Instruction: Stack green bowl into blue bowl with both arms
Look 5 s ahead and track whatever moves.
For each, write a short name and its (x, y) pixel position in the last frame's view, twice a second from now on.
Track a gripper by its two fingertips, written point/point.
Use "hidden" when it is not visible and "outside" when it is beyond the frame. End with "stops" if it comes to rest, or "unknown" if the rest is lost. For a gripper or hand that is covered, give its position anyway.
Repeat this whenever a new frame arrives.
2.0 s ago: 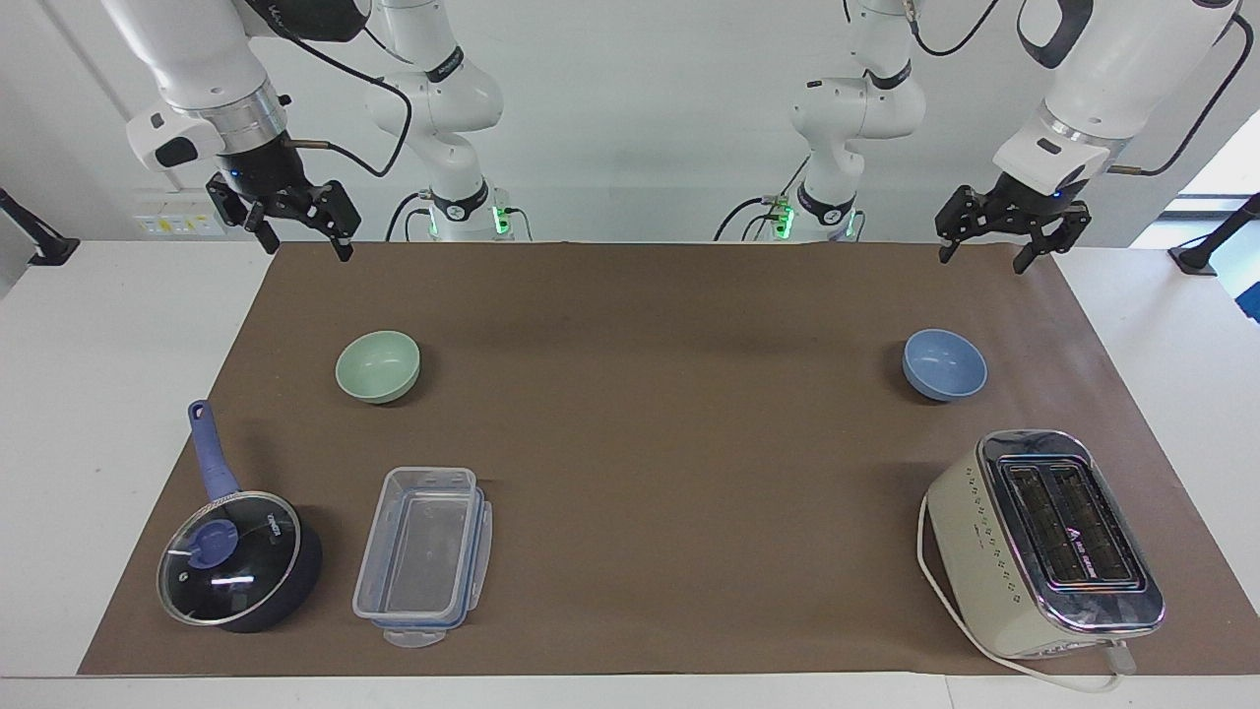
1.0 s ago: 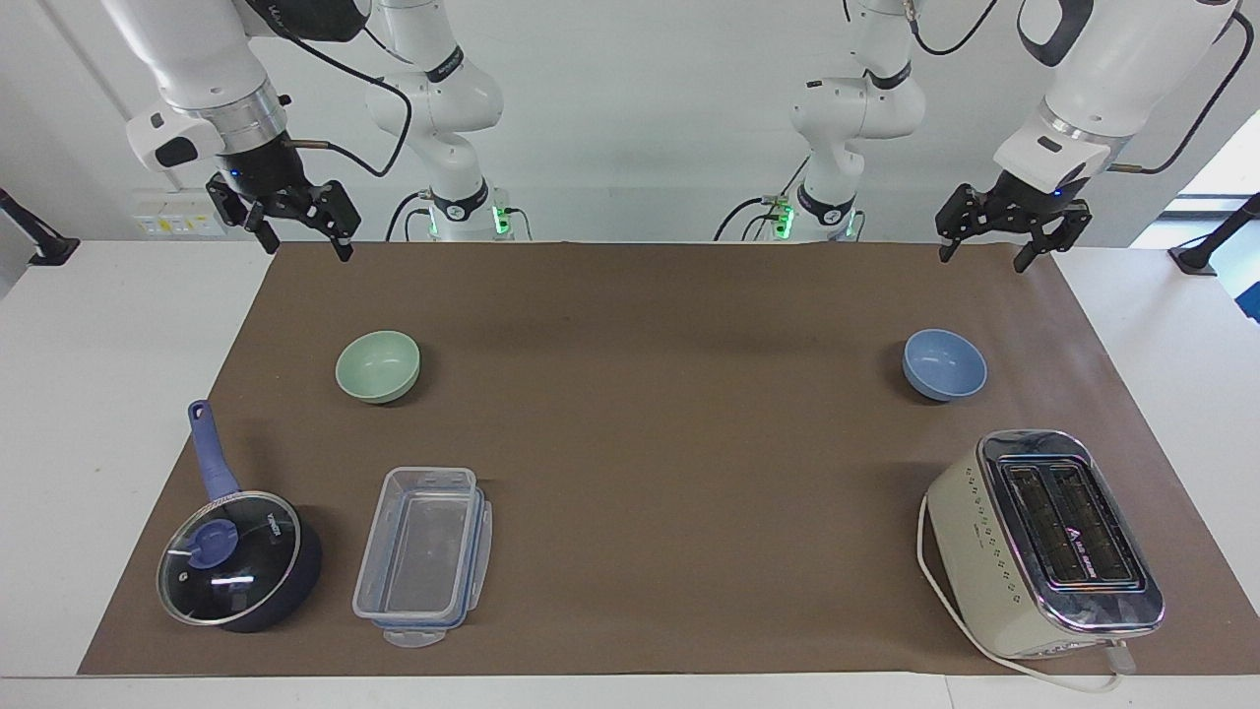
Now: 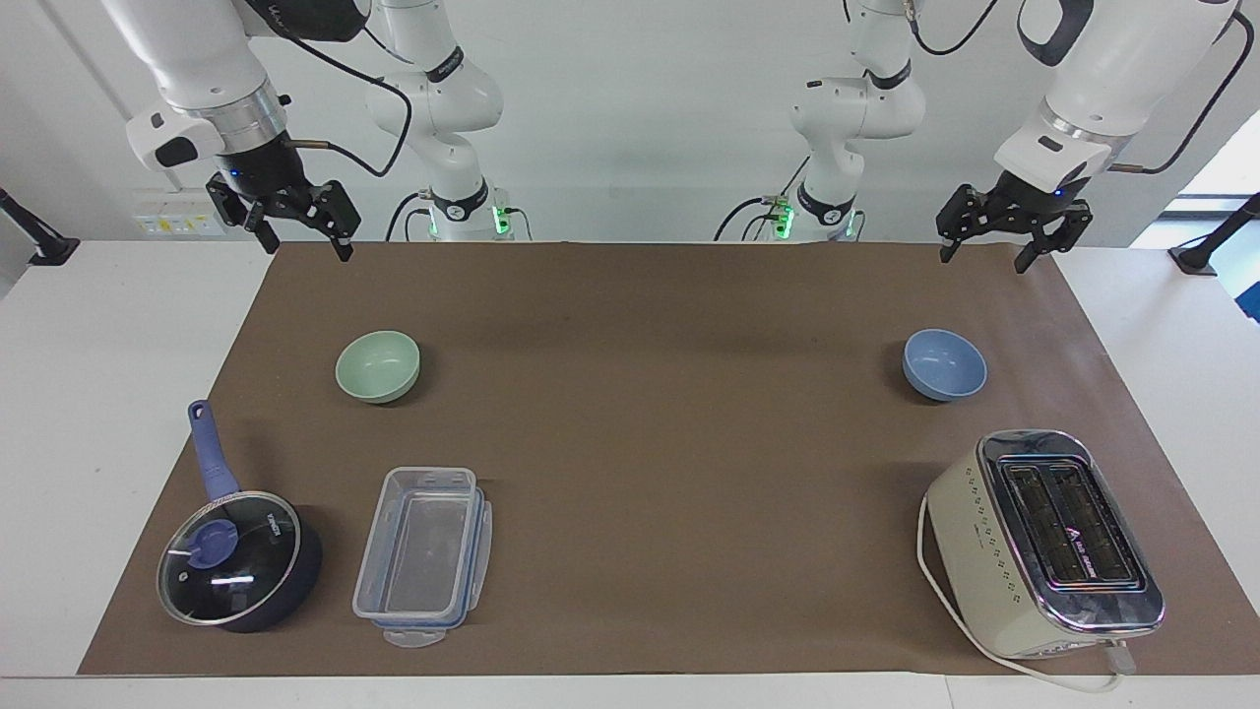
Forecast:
robot's left gripper: (949, 258)/(1018, 267) (949, 259)/(1019, 267) (949, 259)/(1019, 268) (965, 261)/(1034, 269) (989, 267)/(1058, 274) (1014, 300)/(1079, 311) (1006, 330)/(1062, 346) (996, 351)/(1045, 369) (979, 360)/(1022, 378) (967, 365)/(1007, 381) (973, 373)/(992, 381)

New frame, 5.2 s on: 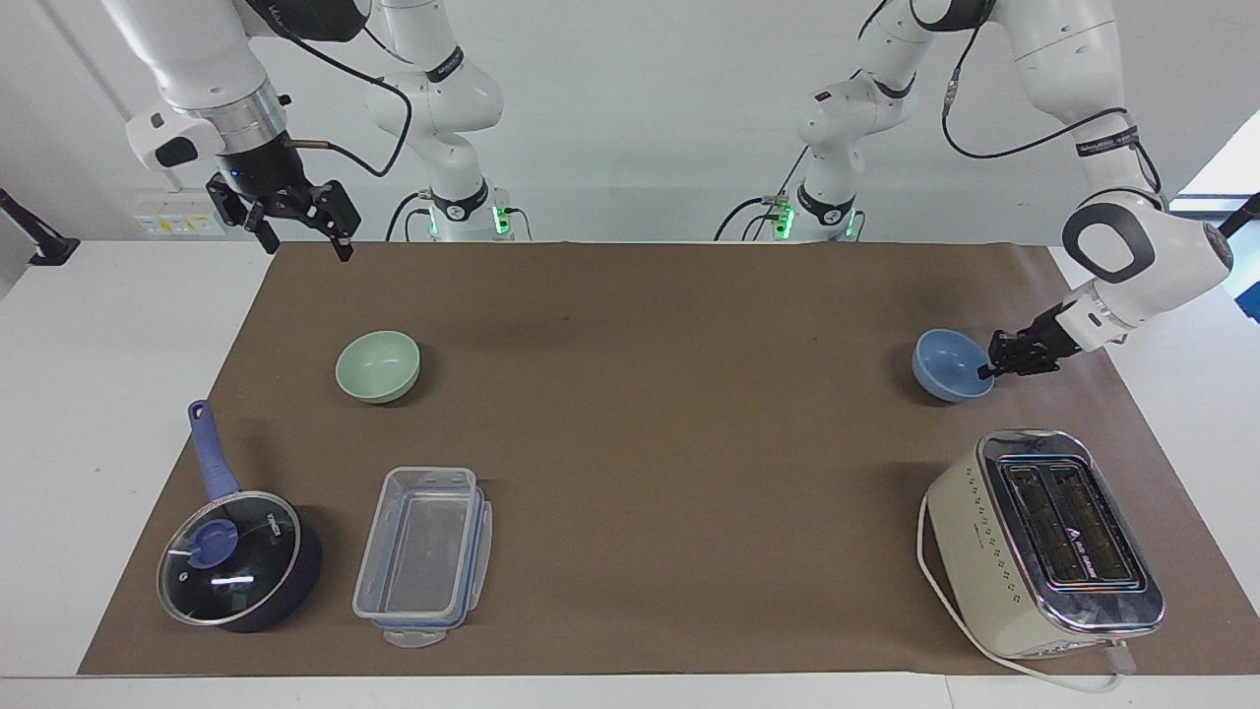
blue bowl: (953, 366) (957, 357) (905, 355) (828, 357) (732, 360) (680, 363) (679, 371) stops
robot's left gripper: (984, 377)/(987, 378) (991, 375)/(992, 376) (955, 363)/(957, 364) (861, 370)/(863, 370) (759, 359)/(761, 359) (713, 366)/(714, 366) (712, 372)/(714, 372) (705, 373)/(726, 372) (733, 375)/(786, 374) (860, 339)/(921, 346) (944, 273)/(1017, 282)

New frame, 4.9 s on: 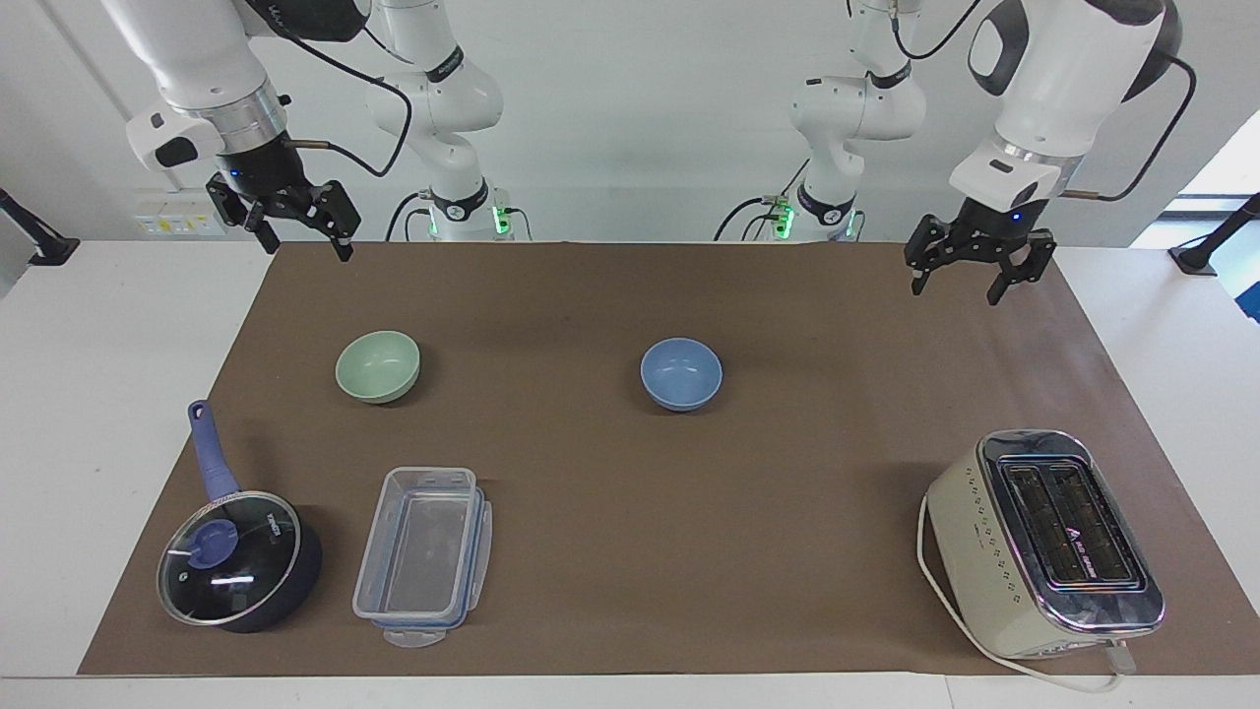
green bowl: (378, 366) (378, 366) (378, 366) (378, 366) (378, 366) (378, 366) (378, 366) (379, 369) (378, 370) (409, 367) (492, 370)
robot's left gripper: (923, 289)/(994, 298) (966, 260)/(1042, 270) (967, 260)/(1044, 269) (976, 255)/(1048, 262) stops
robot's right gripper: (277, 249)/(345, 256) (277, 249)/(345, 256) (277, 249)/(345, 256) (270, 266)/(341, 268) (292, 337)/(357, 337) (299, 387)/(358, 380) (317, 381)/(370, 374) (331, 382)/(360, 378) (339, 380)/(342, 379) (351, 372)/(355, 371) (442, 372)/(445, 371)

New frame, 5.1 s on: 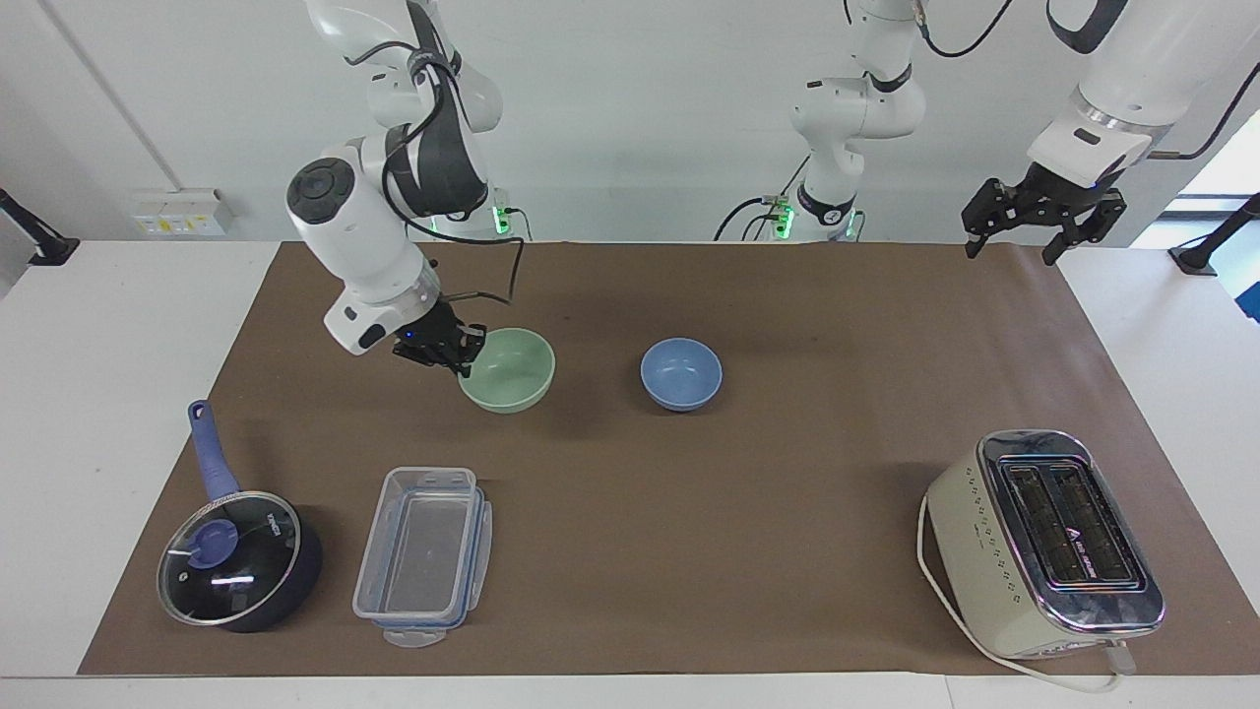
green bowl: (506, 370) (605, 366) (677, 365) stops
robot's right gripper: (459, 372)/(463, 372) (580, 362)/(583, 361) (639, 362)/(642, 362) (642, 370)/(645, 370) (642, 372)/(645, 372) (646, 363)/(649, 364) (639, 363)/(642, 363) (637, 365)/(644, 365) (607, 368)/(653, 371) (504, 367)/(563, 373) (438, 310)/(501, 321)

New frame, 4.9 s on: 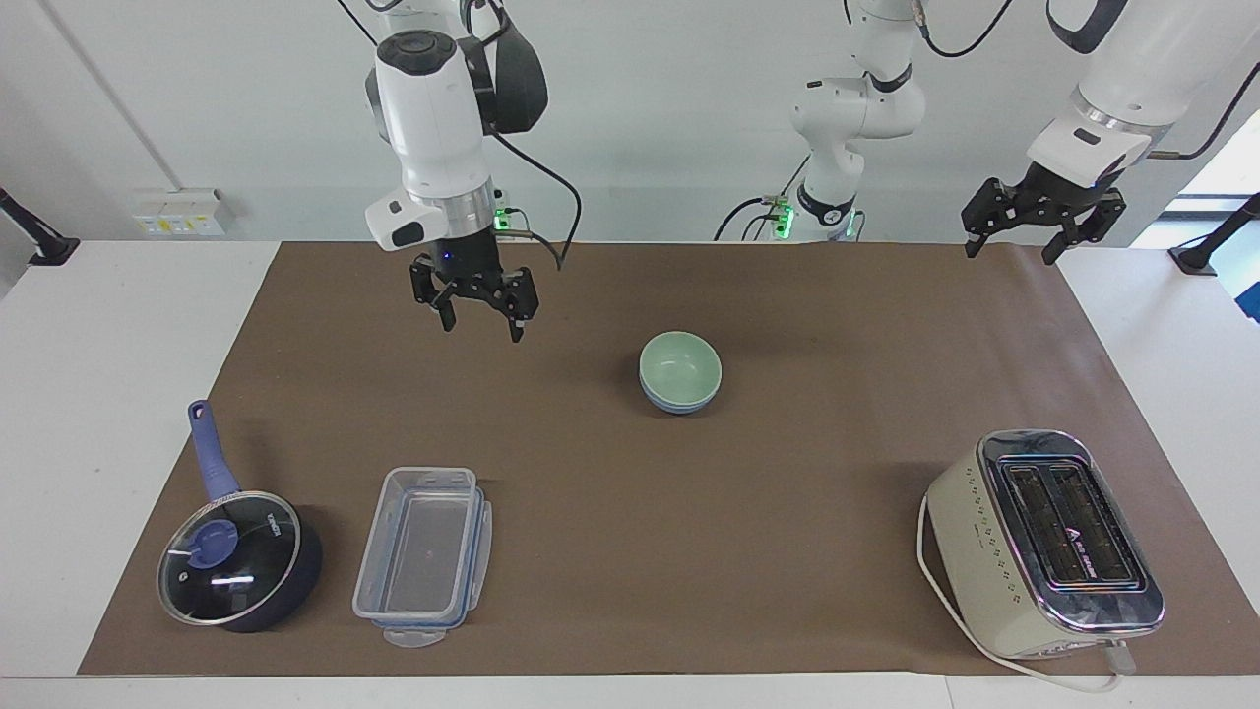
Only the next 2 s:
robot's right gripper: (452, 327)/(514, 337) (377, 281)/(444, 292) (271, 248)/(341, 256) (273, 242)/(342, 249) (285, 218)/(353, 223)

